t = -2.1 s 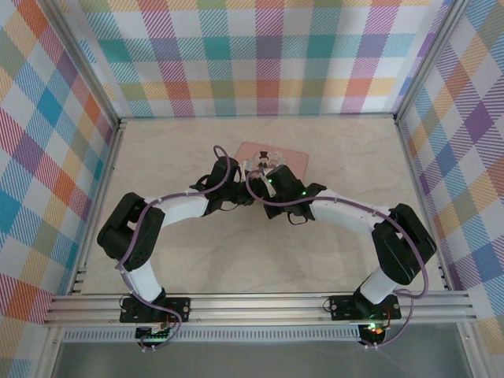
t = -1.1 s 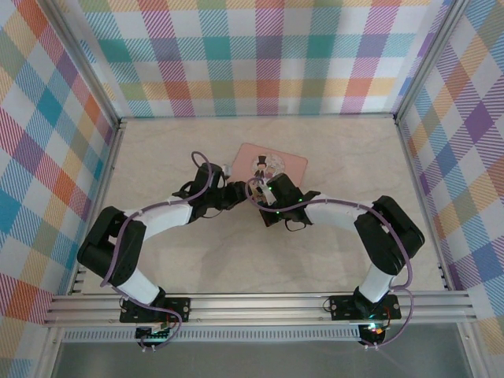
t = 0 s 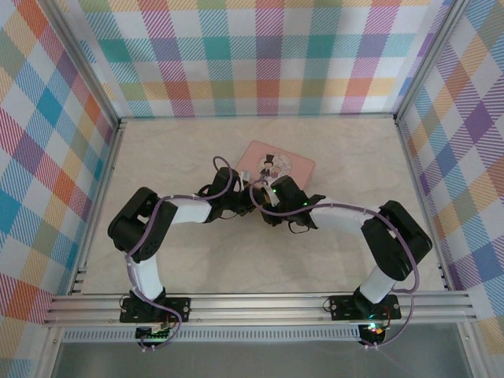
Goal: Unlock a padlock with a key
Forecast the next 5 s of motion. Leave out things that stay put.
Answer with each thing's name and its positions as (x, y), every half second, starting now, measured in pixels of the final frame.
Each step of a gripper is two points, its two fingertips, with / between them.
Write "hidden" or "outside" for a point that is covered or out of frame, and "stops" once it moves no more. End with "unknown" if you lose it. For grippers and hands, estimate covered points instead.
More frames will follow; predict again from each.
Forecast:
robot's left gripper: (266, 199)/(267, 199) (267, 198)/(268, 198) (267, 198)/(268, 198) (267, 198)/(268, 197) (262, 199)/(267, 195) (240, 188)/(247, 183) (226, 167)/(234, 161) (229, 165)/(238, 159) (234, 167)/(243, 161) stops

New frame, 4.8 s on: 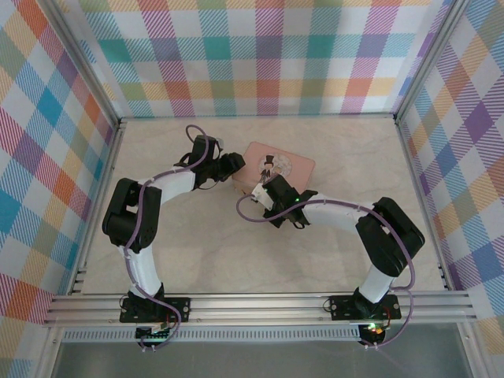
robot's left gripper: (237, 168)/(245, 162) (237, 168)/(245, 162) (238, 168)/(246, 163) (239, 168)/(247, 163) (241, 170)/(249, 164) (230, 173)/(239, 167) (215, 180)/(230, 171) (199, 193)/(220, 183) (187, 209)/(209, 198) stops
robot's right gripper: (271, 207)/(271, 206) (272, 205)/(272, 204) (272, 205)/(272, 204) (269, 204)/(270, 203) (266, 205)/(266, 204) (261, 203)/(261, 203) (260, 207)/(261, 206) (250, 224)/(251, 223) (249, 241)/(249, 240) (244, 246)/(246, 242) (241, 243)/(250, 229)

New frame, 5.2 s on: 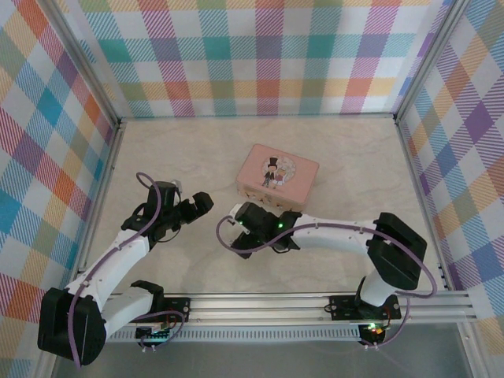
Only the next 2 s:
robot's left gripper: (186, 212)/(208, 201) (176, 189)/(200, 178) (153, 170)/(182, 163) (144, 193)/(171, 185) (152, 188)/(178, 184)
robot's right gripper: (238, 240)/(256, 217) (257, 190)/(283, 179) (326, 163)/(355, 167) (342, 183)/(370, 188) (336, 184)/(364, 185)

